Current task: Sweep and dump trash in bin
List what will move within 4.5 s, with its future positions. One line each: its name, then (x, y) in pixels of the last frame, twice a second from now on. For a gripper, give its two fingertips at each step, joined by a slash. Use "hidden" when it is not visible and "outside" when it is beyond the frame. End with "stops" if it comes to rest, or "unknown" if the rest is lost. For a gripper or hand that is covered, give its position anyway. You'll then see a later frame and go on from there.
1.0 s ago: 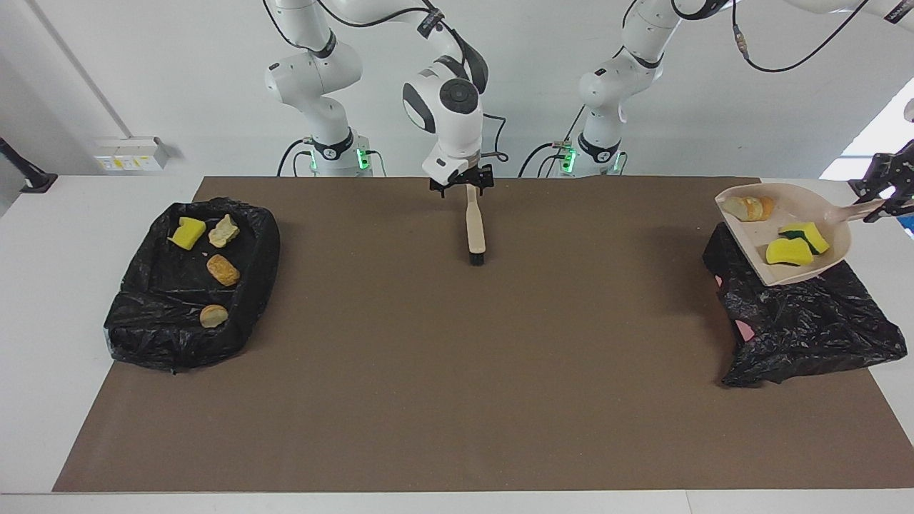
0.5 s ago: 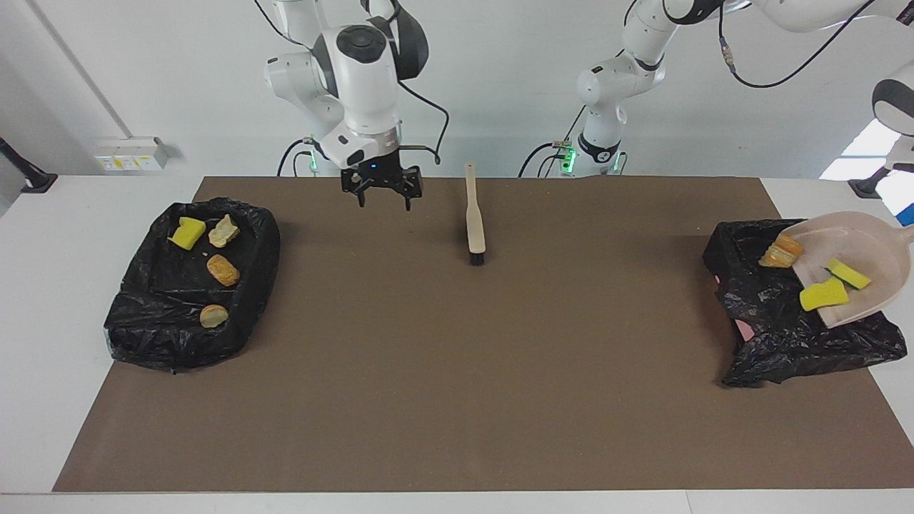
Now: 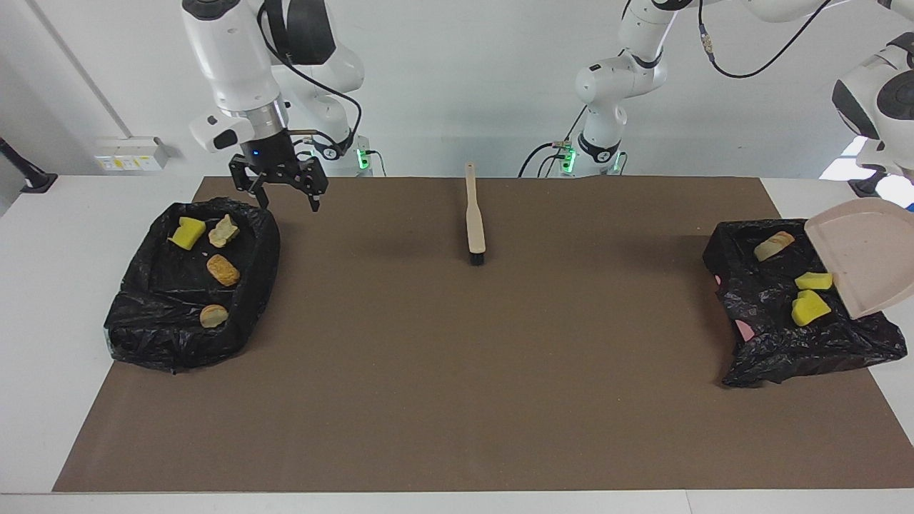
beige dustpan: (870, 254) (868, 256) (851, 270) (755, 306) (651, 322) (530, 334) (473, 341) stops
robot's left gripper: outside outside (893, 208)/(913, 217) (773, 235)/(792, 241) (630, 248)/(648, 250) (503, 277)/(517, 278) (470, 283)/(486, 284) (487, 284)/(527, 282) (583, 291)/(627, 288) (677, 234)/(726, 236)
robot's right gripper: (264, 206)/(311, 208) (207, 191)/(261, 191) (204, 178)/(259, 178) (206, 179)/(260, 179) (206, 177)/(261, 177) (204, 177)/(259, 178) (196, 177)/(250, 179) stops

